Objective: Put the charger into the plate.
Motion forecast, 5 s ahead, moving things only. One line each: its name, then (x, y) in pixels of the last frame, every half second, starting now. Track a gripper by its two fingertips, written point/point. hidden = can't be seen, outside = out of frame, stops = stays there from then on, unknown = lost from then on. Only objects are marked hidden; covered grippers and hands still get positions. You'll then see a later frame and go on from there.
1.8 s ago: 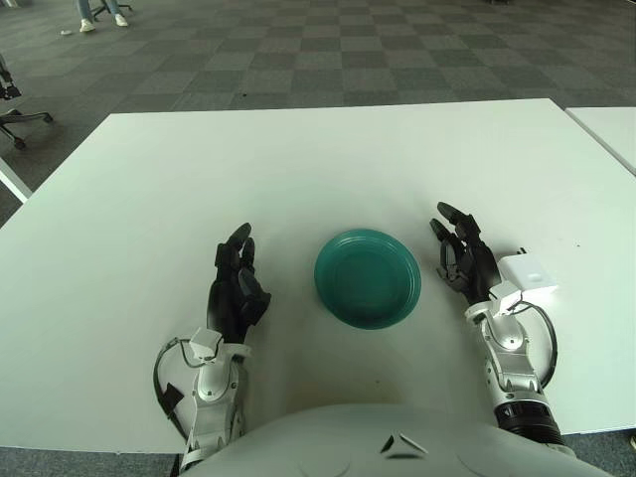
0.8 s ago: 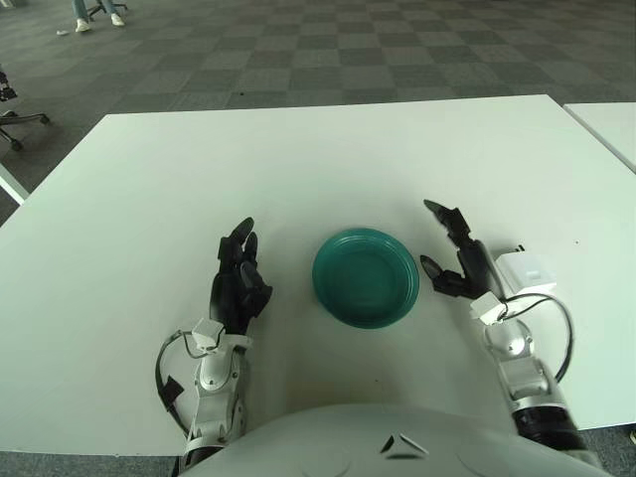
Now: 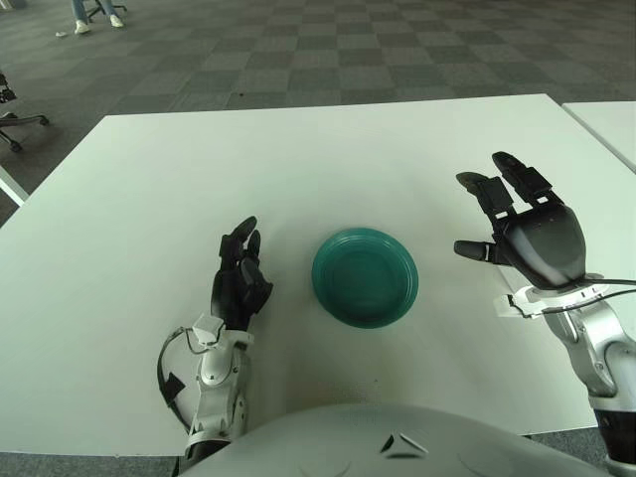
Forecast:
white charger: (527, 274) (527, 274) hidden hidden hidden hidden hidden hidden hidden hidden (548, 257)
right gripper: (454, 246)/(456, 176) (465, 249)/(475, 183) (467, 256)/(481, 198) (469, 257)/(486, 207) (473, 250)/(493, 206) (481, 248)/(501, 206) (490, 253)/(510, 210) (491, 265)/(511, 220) (486, 275)/(505, 229) (489, 263)/(508, 222) (493, 253)/(514, 215)

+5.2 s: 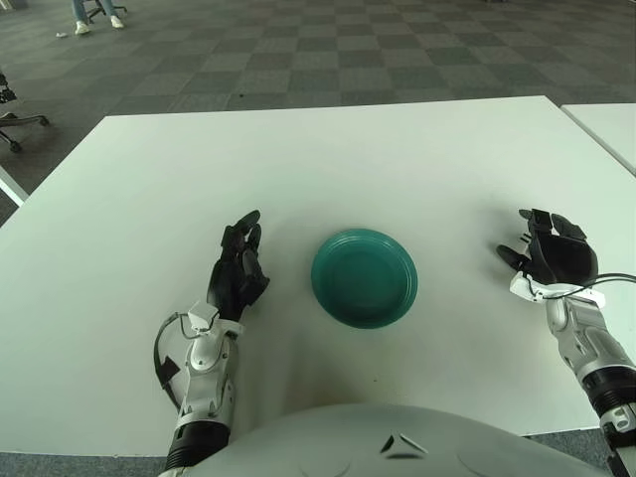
white charger: (551, 255) (555, 254) (558, 254) (560, 254) (562, 250) (566, 245) (570, 242) (576, 246) (581, 250) (582, 251) hidden
left gripper: (247, 250)/(259, 211) (243, 253)/(253, 214) (238, 258)/(249, 218) (237, 260)/(249, 218) (236, 259)/(247, 219) (236, 259)/(247, 219) (234, 259)/(245, 218) (229, 258)/(240, 218) (227, 256)/(238, 217) (226, 252)/(238, 214) (223, 245)/(235, 210)
right gripper: (498, 247)/(520, 212) (502, 245)/(524, 211) (505, 246)/(528, 212) (507, 246)/(529, 213) (510, 240)/(532, 213) (514, 234)/(536, 208) (519, 230)/(543, 208) (522, 229)/(545, 217) (525, 230)/(548, 224) (524, 229)/(545, 227) (516, 228)/(536, 228)

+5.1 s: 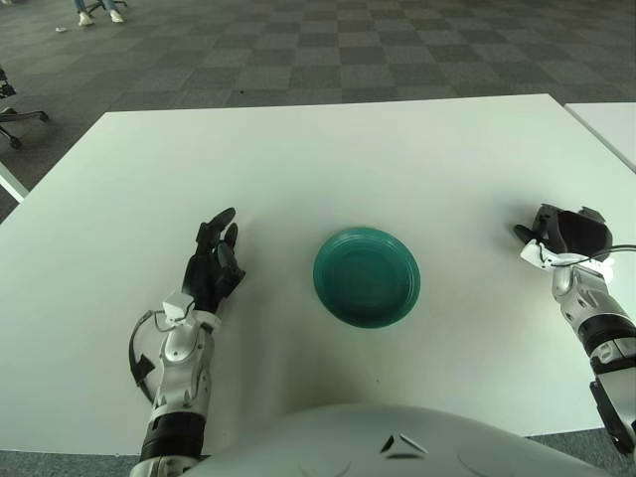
left gripper: (223, 243)/(235, 209) (227, 240)/(238, 205) (228, 238)/(238, 204) (229, 238)/(239, 204) (230, 238)/(240, 204) (232, 238)/(242, 204) (232, 237)/(243, 203) (232, 235)/(243, 201) (233, 232)/(243, 199) (234, 230)/(243, 197) (231, 221)/(240, 191)
right gripper: (515, 228)/(534, 229) (496, 218)/(517, 221) (471, 178)/(492, 177) (439, 192)/(454, 182) (407, 207)/(416, 188) (410, 215)/(417, 194) (443, 218)/(447, 184) (483, 225)/(490, 177) (518, 233)/(532, 176) (552, 241)/(573, 176) (557, 253)/(584, 194)

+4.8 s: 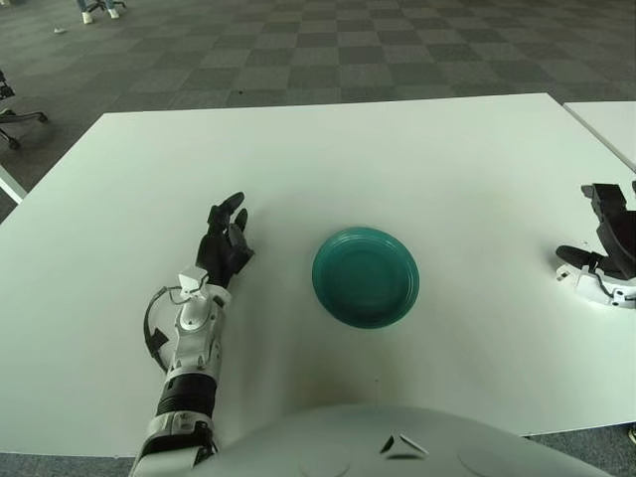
white charger: (592, 279) (592, 279) (592, 279) (591, 279) (590, 279) (590, 279) (590, 277) (592, 275) (596, 273) (599, 270) (603, 268)
left gripper: (233, 224)/(242, 193) (229, 218)/(237, 188) (227, 216)/(237, 187) (227, 216)/(237, 187) (227, 216)/(237, 187) (226, 215)/(236, 187) (223, 214)/(234, 186) (229, 214)/(240, 187) (239, 215)/(252, 190) (248, 216)/(264, 192) (252, 217)/(268, 193)
right gripper: (556, 250)/(582, 189) (558, 256)/(586, 203) (545, 264)/(570, 215) (540, 272)/(565, 224) (535, 280)/(560, 233) (536, 282)/(561, 239) (544, 278)/(574, 241) (550, 274)/(581, 240) (553, 271)/(584, 238) (556, 268)/(588, 236) (561, 263)/(591, 236)

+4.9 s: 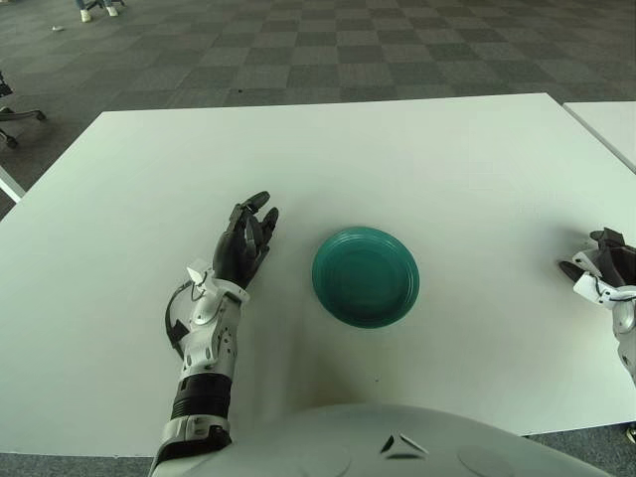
white charger: (601, 268) (609, 267) (616, 267) (607, 268) (598, 268) (588, 268) (549, 236) (509, 203) (473, 195) (424, 205) (394, 227)
left gripper: (252, 217)/(268, 193) (252, 217)/(268, 193) (249, 217)/(265, 194) (250, 218)/(267, 195) (251, 219)/(268, 196) (251, 220)/(269, 197) (253, 219)/(271, 196) (255, 218)/(273, 196) (258, 219)/(275, 196) (262, 220)/(279, 198) (266, 224)/(283, 202)
right gripper: (559, 263)/(590, 235) (565, 259)/(594, 242) (574, 255)/(593, 253) (565, 256)/(582, 254) (556, 257)/(571, 255) (547, 257)/(559, 255) (504, 232)/(518, 223) (462, 207)/(477, 191) (430, 205)/(443, 187) (387, 226)/(394, 204) (363, 262)/(363, 235)

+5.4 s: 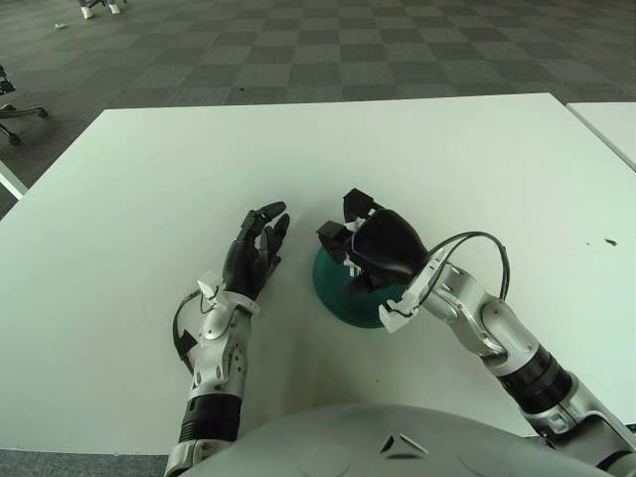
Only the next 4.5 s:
white charger: (370, 245) (375, 244) (377, 245) (378, 246) (372, 262) (363, 281) (356, 296) stops
right gripper: (345, 291)/(338, 260) (349, 291)/(344, 260) (351, 292)/(346, 262) (353, 293)/(348, 263) (353, 310)/(334, 266) (353, 332)/(317, 270) (354, 345)/(308, 264) (350, 308)/(304, 219) (353, 263)/(327, 167) (401, 217)/(405, 145)

